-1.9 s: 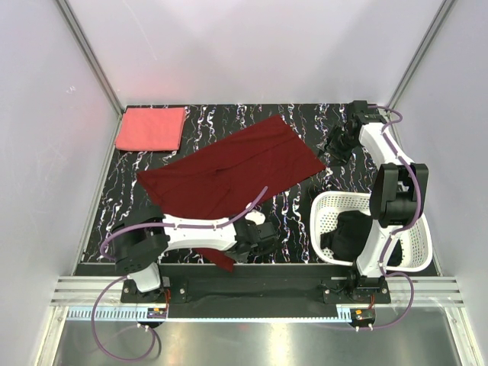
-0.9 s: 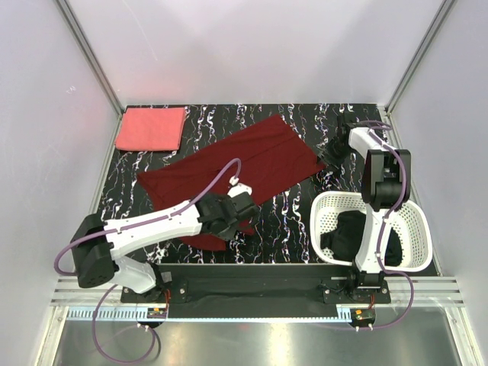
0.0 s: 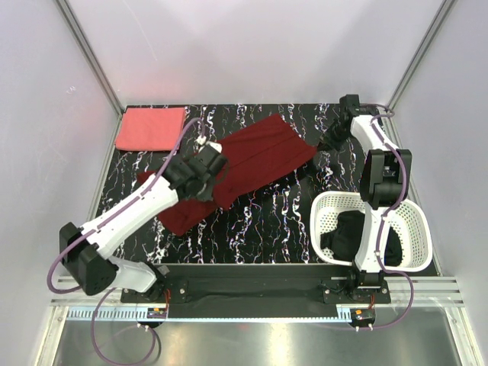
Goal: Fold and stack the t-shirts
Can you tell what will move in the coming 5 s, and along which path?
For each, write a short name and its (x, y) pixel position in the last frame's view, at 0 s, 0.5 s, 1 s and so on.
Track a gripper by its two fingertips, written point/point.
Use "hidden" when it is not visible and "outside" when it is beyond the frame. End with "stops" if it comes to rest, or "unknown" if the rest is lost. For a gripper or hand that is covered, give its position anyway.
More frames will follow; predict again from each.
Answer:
left gripper: (206, 201)/(209, 200) (197, 174)/(200, 173) (194, 164)/(197, 163) (191, 162)/(194, 162) (189, 159)/(192, 159) (187, 159)/(191, 158) (184, 157)/(190, 156) (177, 171)/(188, 167) (168, 199)/(185, 190) (165, 217)/(179, 204) (159, 227)/(171, 210)
right gripper: (316, 147)/(319, 149) (310, 143)/(313, 145) (307, 137)/(310, 140) (302, 128)/(304, 131) (298, 131)/(301, 133) (296, 129)/(299, 131) (292, 122)/(299, 130) (288, 123)/(299, 132) (286, 131)/(299, 136) (286, 139)/(298, 142) (287, 145)/(298, 148)

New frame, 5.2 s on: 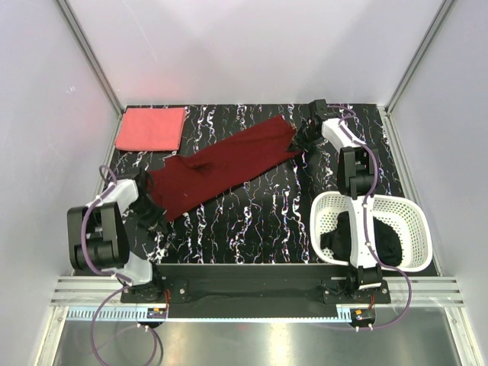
dark red t-shirt: (226, 167) (230, 171) (231, 172) (231, 172) (231, 172) (231, 172) (231, 172) (231, 172) (231, 172) (233, 176) (233, 189)
left gripper: (156, 231)/(167, 212) (165, 203)/(178, 191) (184, 177)/(197, 167) (208, 151)/(220, 142) (163, 194)/(177, 184) (152, 214)/(170, 200) (152, 207)/(172, 193) (170, 196)/(188, 176) (185, 189)/(201, 165) (182, 196)/(197, 177) (182, 186)/(203, 173)
right gripper: (288, 149)/(299, 152) (296, 159)/(306, 161) (299, 158)/(310, 159) (301, 150)/(312, 151) (300, 155)/(311, 157) (300, 164)/(313, 166) (305, 152)/(318, 158) (287, 149)/(306, 150) (270, 148)/(294, 143) (267, 160)/(293, 156) (259, 195)/(285, 193)

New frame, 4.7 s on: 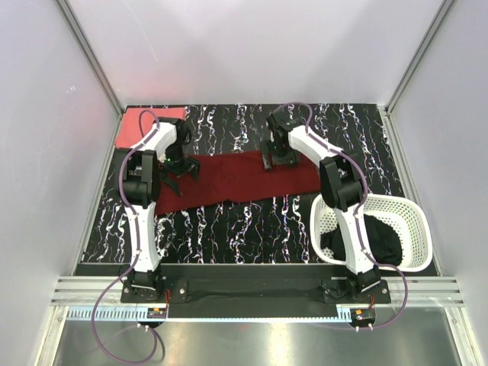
dark red t-shirt: (234, 179) (233, 198) (239, 201) (245, 203) (251, 198) (253, 183) (251, 180) (249, 177) (247, 183) (240, 191) (237, 191)
left gripper: (181, 195)/(197, 178) (184, 178)/(208, 169) (197, 174)/(221, 163) (210, 170)/(234, 157) (221, 162)/(242, 148) (227, 155)/(243, 141) (230, 176)/(249, 171) (232, 198)/(255, 200) (220, 226)/(241, 224) (208, 232)/(230, 229) (214, 217)/(233, 215)
right gripper: (267, 169)/(294, 165) (252, 218)/(276, 219) (261, 211)/(284, 212) (270, 205)/(291, 206) (273, 207)/(291, 208) (266, 219)/(282, 220) (271, 205)/(287, 206) (277, 191)/(292, 192) (277, 225)/(290, 221) (271, 234)/(284, 233) (263, 198)/(277, 199)

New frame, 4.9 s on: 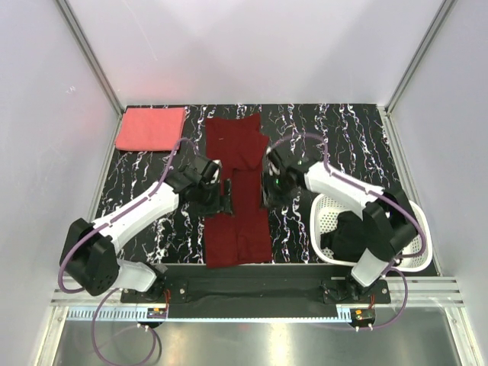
left gripper: (213, 216)/(233, 214) (220, 221)/(238, 222) (218, 228)/(236, 229) (217, 228)/(235, 230) (215, 227)/(233, 229) stops
right gripper: (263, 206)/(278, 206) (263, 146)/(273, 152) (263, 137)/(271, 144) (265, 136)/(271, 143) (267, 134)/(271, 140) (268, 135)/(271, 137) (268, 133)/(270, 135) (268, 135)/(271, 137) (268, 134)/(270, 137) (266, 136)/(268, 138) (265, 137)/(268, 139)

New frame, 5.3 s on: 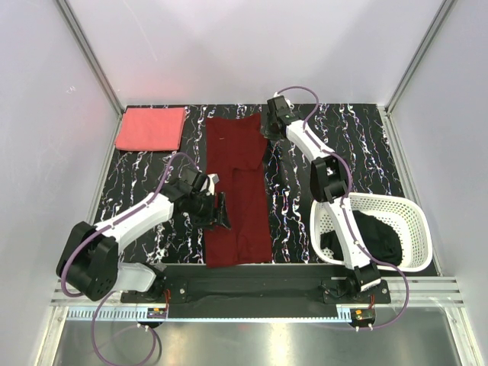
left gripper: (213, 229)/(230, 228) (212, 228)/(230, 227) (212, 228)/(229, 227) (211, 228)/(228, 228) (210, 228)/(228, 228) (209, 229)/(227, 228) (208, 229)/(225, 228) (200, 204)/(215, 203) (196, 244)/(211, 236) (200, 263)/(214, 258) (203, 265)/(216, 260)
right gripper: (265, 137)/(268, 139) (257, 135)/(260, 137) (247, 137)/(250, 138) (238, 140)/(242, 142) (235, 144)/(242, 145) (245, 144)/(255, 147) (250, 154)/(261, 158) (251, 152)/(262, 155) (262, 199)/(276, 200) (270, 248)/(282, 252) (268, 250)/(277, 257)

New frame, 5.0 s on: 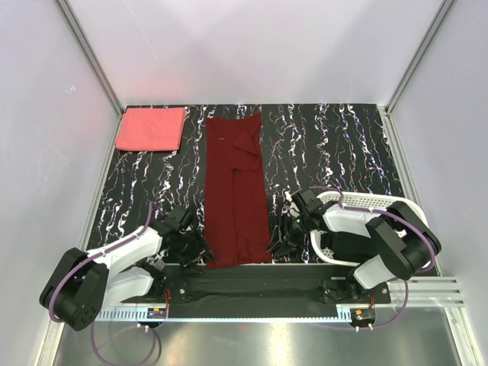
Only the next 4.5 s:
dark red t-shirt: (236, 191) (236, 191) (236, 191) (236, 190) (236, 182) (237, 170) stops
left gripper: (203, 265)/(216, 260) (205, 266)/(214, 262) (207, 266)/(212, 264) (206, 260)/(209, 257) (205, 229)/(208, 227) (205, 191)/(209, 188) (202, 185)/(212, 177) (206, 184)/(214, 179) (209, 183)/(215, 180) (206, 177)/(210, 175)
right gripper: (268, 250)/(277, 257) (267, 254)/(274, 258) (267, 257)/(270, 260) (269, 257)/(272, 259) (268, 228)/(271, 229) (263, 187)/(266, 188) (262, 180)/(265, 181) stops

